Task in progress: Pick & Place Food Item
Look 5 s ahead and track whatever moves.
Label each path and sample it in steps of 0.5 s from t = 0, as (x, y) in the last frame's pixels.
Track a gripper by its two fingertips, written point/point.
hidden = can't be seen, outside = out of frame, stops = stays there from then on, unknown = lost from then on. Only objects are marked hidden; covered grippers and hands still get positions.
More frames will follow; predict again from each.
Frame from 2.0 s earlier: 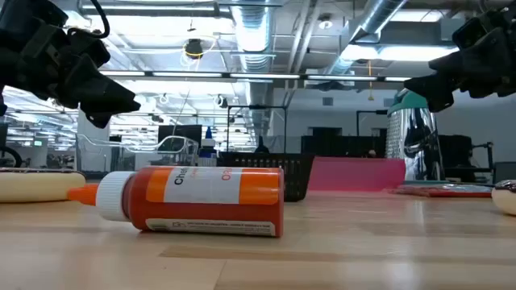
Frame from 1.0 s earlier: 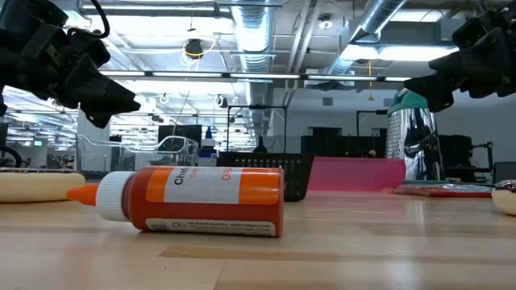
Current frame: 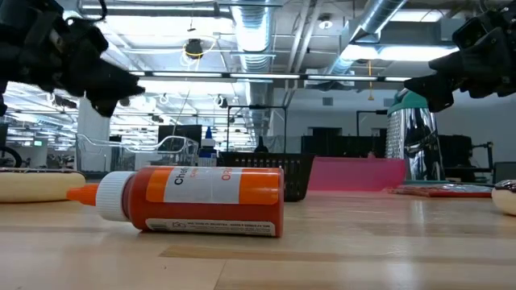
chocolate striped donut: (34, 185) (34, 185) (34, 185) (34, 185) (34, 185) (34, 185) (34, 185) (34, 185) (34, 185) (52, 165) (163, 111)
robot's left gripper: (145, 88)/(139, 79) (153, 45)/(150, 29) (138, 7)/outside (169, 49)/(166, 31) (124, 40)/(118, 30) (10, 47)/outside (52, 121)/(28, 101) (73, 162)/(48, 155) (60, 187)/(37, 186) (64, 181)/(55, 179) (180, 91)/(179, 87)
robot's right gripper: (428, 65)/(405, 84) (428, 65)/(405, 84) (429, 14)/(406, 50) outside outside outside outside outside outside outside outside

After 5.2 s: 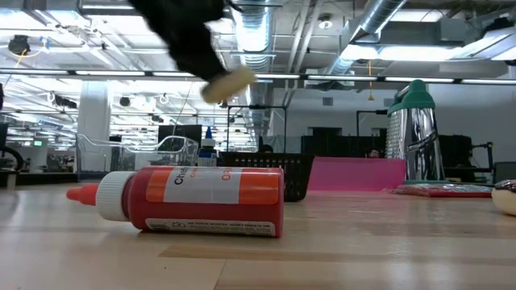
chocolate striped donut: (228, 85) (264, 137) (271, 146) (271, 150) (271, 153) (264, 164) stops
robot's left gripper: (231, 90)/(232, 88) (262, 132)/(264, 134) (268, 143)/(271, 146) (266, 144)/(270, 149) (259, 146)/(264, 153) (254, 135)/(259, 142) (127, 83)/(113, 60) outside outside outside (106, 134)/(90, 133)

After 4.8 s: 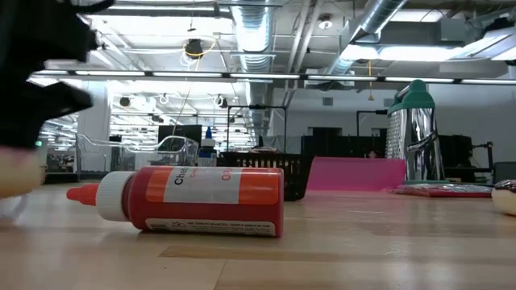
pink frosted donut: (6, 172) (214, 93) (262, 143) (260, 145) (260, 147) (263, 151) (266, 154) stops
robot's left gripper: (21, 182)/outside (227, 98)/(225, 99) (268, 138)/(268, 145) (264, 138)/(264, 149) (263, 140)/(262, 151) (261, 137)/(259, 147) (259, 108)/(260, 113) (237, 78)/(233, 71) (222, 51)/(218, 41) (203, 8)/outside (201, 19)/(190, 3)
robot's right gripper: outside outside outside outside outside outside outside outside outside outside (464, 80)/(480, 111)

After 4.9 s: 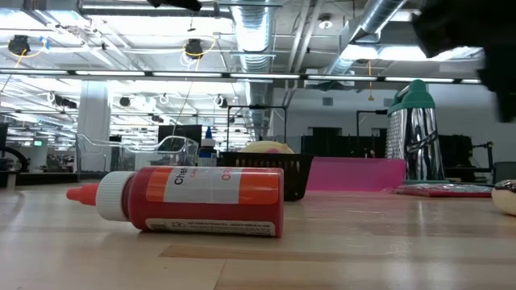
robot's left gripper: (199, 8)/outside (267, 78)/(261, 69) (279, 111)/(279, 111) (273, 122)/(273, 122) (271, 144)/(271, 144) (273, 147)/(273, 147) (269, 138)/(269, 138) (266, 142)/(266, 142) (275, 107)/(275, 107) (266, 141)/(266, 141) (269, 143)/(269, 143)
robot's right gripper: (490, 89)/(502, 120) (438, 64)/(457, 94) (439, 54)/(458, 86) (440, 53)/(459, 86) (444, 49)/(463, 83) (448, 45)/(467, 80) (442, 41)/(462, 77) (433, 36)/(453, 74) (426, 36)/(446, 73) (421, 36)/(442, 73) (421, 37)/(442, 73)

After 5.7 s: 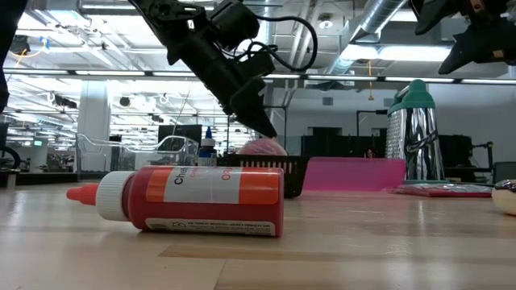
robot's left gripper: (275, 136)/(275, 136) (267, 135)/(266, 134) (267, 136)/(264, 137) (266, 139)/(263, 139) (260, 148)/(259, 149) (262, 126)/(262, 126) (265, 130)/(265, 130) (267, 144)/(268, 144) (261, 121)/(264, 119) (230, 43)/(226, 36) (219, 24)/(215, 12)
robot's right gripper: (420, 35)/(441, 72) (420, 35)/(442, 72) (421, 37)/(442, 73) (423, 35)/(444, 72) (427, 33)/(448, 71) (426, 32)/(447, 69) (422, 33)/(443, 70) (424, 32)/(445, 69) (425, 34)/(446, 71) outside outside

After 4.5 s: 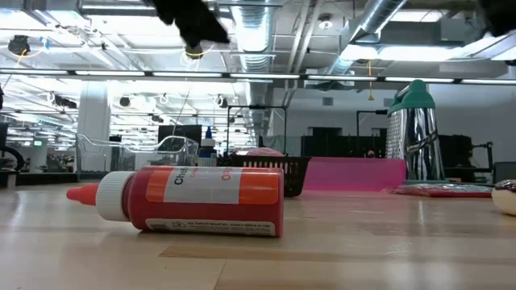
chocolate striped donut: (510, 197) (510, 197) (508, 198) (498, 191) (459, 148) (326, 81) (292, 126) (277, 144) (270, 139) (261, 148) (261, 148)
robot's left gripper: (230, 43)/(226, 36) (219, 24)/(215, 12) (213, 24)/(207, 11) (212, 24)/(207, 11) (178, 41)/(172, 30) (113, 63)/(107, 49) (100, 48)/(93, 31) (96, 46)/(87, 28) (100, 43)/(92, 26) (98, 36)/(88, 18) (99, 37)/(90, 18)
robot's right gripper: outside outside outside outside (457, 146)/(464, 149) (325, 88)/(330, 92) (277, 134)/(280, 134) (278, 149)/(282, 147) (270, 132)/(280, 131) (282, 136)/(293, 135) (281, 129)/(295, 130)

